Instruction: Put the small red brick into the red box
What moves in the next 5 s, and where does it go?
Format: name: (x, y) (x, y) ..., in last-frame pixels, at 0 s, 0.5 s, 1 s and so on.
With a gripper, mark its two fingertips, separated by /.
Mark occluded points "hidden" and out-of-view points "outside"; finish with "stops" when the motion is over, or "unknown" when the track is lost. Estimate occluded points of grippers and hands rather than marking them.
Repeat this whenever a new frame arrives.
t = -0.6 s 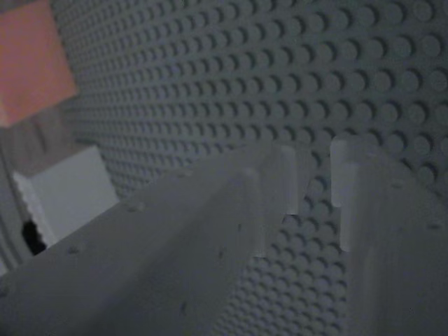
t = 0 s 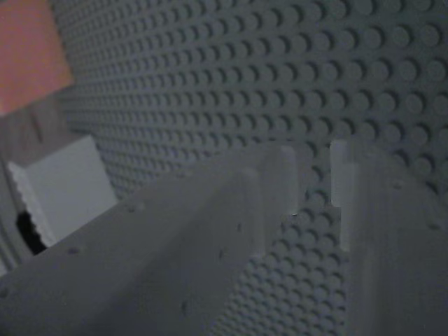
small red brick: hidden hidden (254, 52) (249, 73) (243, 95) (256, 112) (273, 128) (296, 141) (343, 149) (390, 156) hidden
gripper: (304, 175)/(332, 173) (246, 172)/(332, 173) (189, 169)/(332, 173) (181, 169)/(332, 173) (172, 168)/(332, 173) (195, 170)/(332, 172) (226, 171)/(333, 172) (244, 172)/(333, 172) (213, 170)/(333, 172) (181, 167)/(332, 172) (233, 170)/(332, 173)

